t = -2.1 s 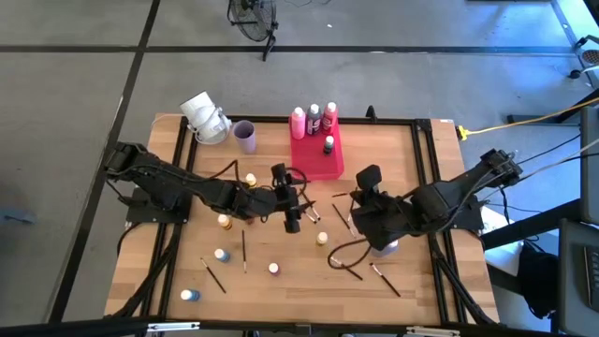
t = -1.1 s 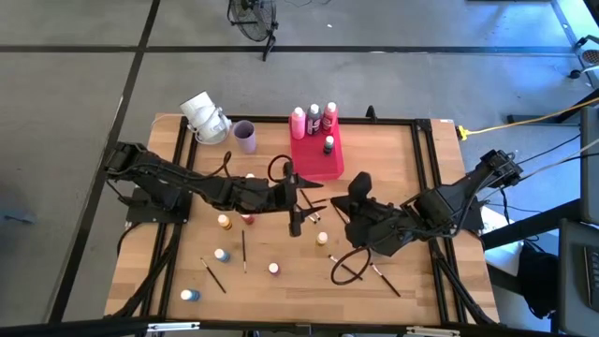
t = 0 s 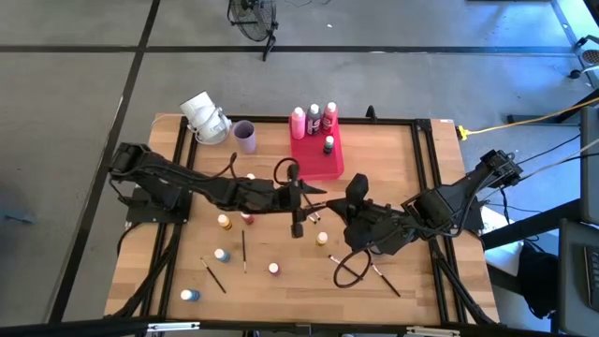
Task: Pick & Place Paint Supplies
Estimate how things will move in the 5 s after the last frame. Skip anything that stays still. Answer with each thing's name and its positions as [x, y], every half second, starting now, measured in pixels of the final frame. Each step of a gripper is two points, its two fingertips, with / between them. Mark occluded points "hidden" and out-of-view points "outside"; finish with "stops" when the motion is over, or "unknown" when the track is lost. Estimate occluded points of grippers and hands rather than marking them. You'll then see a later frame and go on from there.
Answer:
thin black paintbrush: [323, 203] [323, 203] [323, 202] [321, 202] [307, 193] [254, 151] [245, 135] [245, 128] [234, 119] [239, 119] [242, 122]
robot's left gripper: [327, 192]/[328, 205] [329, 196]/[330, 205] [329, 196]/[330, 203] [329, 200]/[330, 201] [323, 198]/[323, 199] [288, 159]/[289, 160] [265, 134]/[265, 135] [235, 118]/[236, 119] [235, 111]/[236, 111] [242, 112]/[243, 112] [245, 115]/[246, 116]
robot's right gripper: [327, 204]/[327, 204] [328, 203]/[328, 203] [329, 202]/[329, 202] [327, 206]/[327, 205] [352, 186]/[356, 178] [351, 186]/[356, 177] [347, 165]/[353, 159] stops

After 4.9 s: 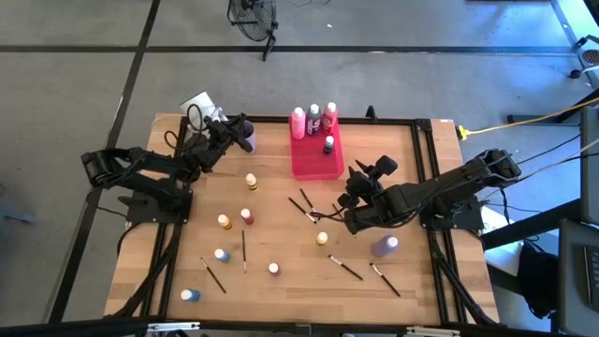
robot's left gripper: [245, 114]/[246, 115] [247, 117]/[248, 118] [246, 117]/[247, 118] [245, 117]/[249, 119] [244, 113]/[254, 121] [261, 143]/[264, 159] [266, 171]/[265, 186] [261, 171]/[262, 185] [255, 173]/[258, 187] stops

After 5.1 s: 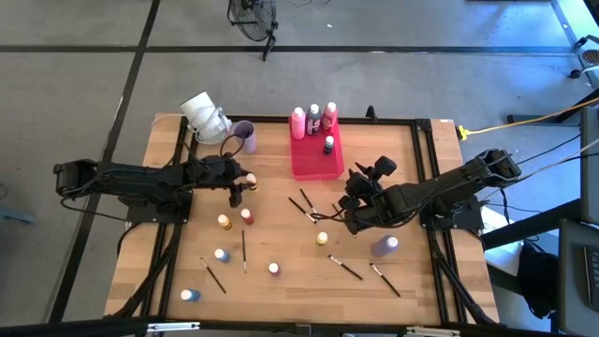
small yellow paint bottle: [251, 182] [256, 178] [261, 174] [271, 156] [290, 141] [297, 136] stops
robot's left gripper: [253, 175]/[255, 184] [254, 174]/[255, 180] [260, 168]/[262, 173] [270, 147]/[272, 153] [291, 133]/[294, 139] [299, 128]/[301, 133] [300, 129]/[302, 134] [300, 132]/[302, 137] stops

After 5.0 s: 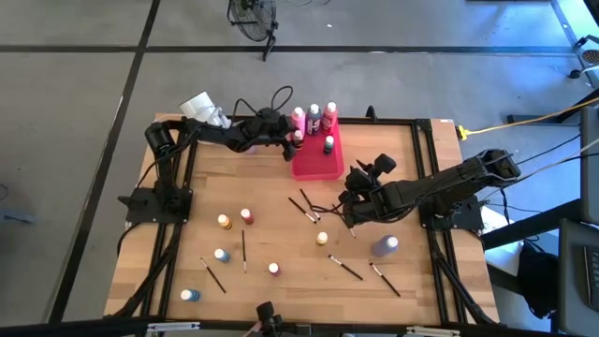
robot's left gripper: [300, 130]/[304, 141] [295, 127]/[300, 138] [283, 152]/[286, 165] [296, 197]/[291, 211] [310, 205]/[305, 219] [317, 210]/[311, 223] [316, 224]/[310, 237] stops
robot's right gripper: [351, 166]/[357, 160] [352, 167]/[357, 161] [352, 167]/[357, 161] [351, 167]/[357, 161] [349, 169]/[354, 163] [346, 170]/[352, 164] [336, 171]/[341, 164] [329, 186]/[333, 178] stops

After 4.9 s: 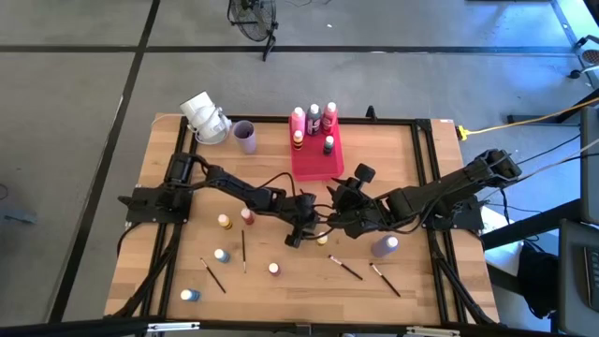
thin black paintbrush: hidden hidden hidden hidden hidden hidden hidden [304, 205] [294, 189] [268, 159] [251, 137]
robot's left gripper: [317, 221]/[313, 234] [315, 220]/[311, 233] [313, 221]/[311, 230] [313, 222]/[311, 228] [313, 223]/[311, 226] [312, 224]/[312, 224] [313, 220]/[313, 220] [315, 208]/[315, 208] [307, 180]/[307, 180] [272, 145]/[272, 145] [254, 119]/[254, 119]
robot's right gripper: [328, 187]/[332, 179] [328, 187]/[332, 180] [328, 187]/[332, 180] [327, 188]/[332, 180] [327, 189]/[331, 181] [327, 189]/[331, 181] [327, 189]/[332, 181] [328, 191]/[332, 183] [339, 188]/[344, 181] [349, 185]/[355, 178] [352, 167]/[359, 161]

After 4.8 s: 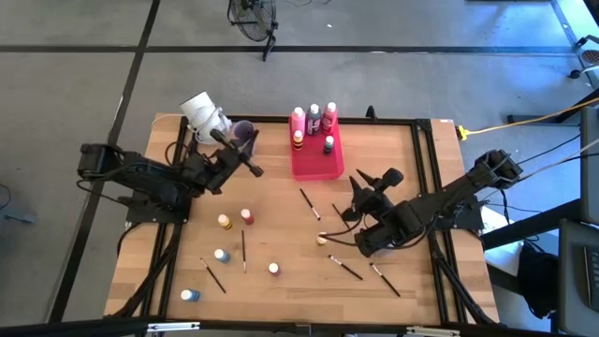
thin black paintbrush: [253, 141] [249, 129] [246, 118] [245, 113] [247, 117] [247, 119] [246, 125] [245, 128] hidden [241, 132] [241, 132]
robot's left gripper: [258, 130]/[258, 130] [249, 107]/[249, 107] [244, 97]/[244, 97] [249, 101]/[249, 101] [250, 103]/[250, 103] [250, 104]/[250, 104] [250, 104]/[254, 106] [255, 105]/[264, 111] [271, 130]/[275, 143] [267, 175]/[265, 186] [269, 197]/[264, 209]
robot's right gripper: [351, 176]/[357, 169] [355, 163]/[361, 157] [355, 158]/[362, 153] [352, 158]/[359, 153] [352, 159]/[359, 154] [352, 159]/[359, 154] [352, 159]/[359, 154] [352, 159]/[359, 154] [353, 160]/[359, 155] stops

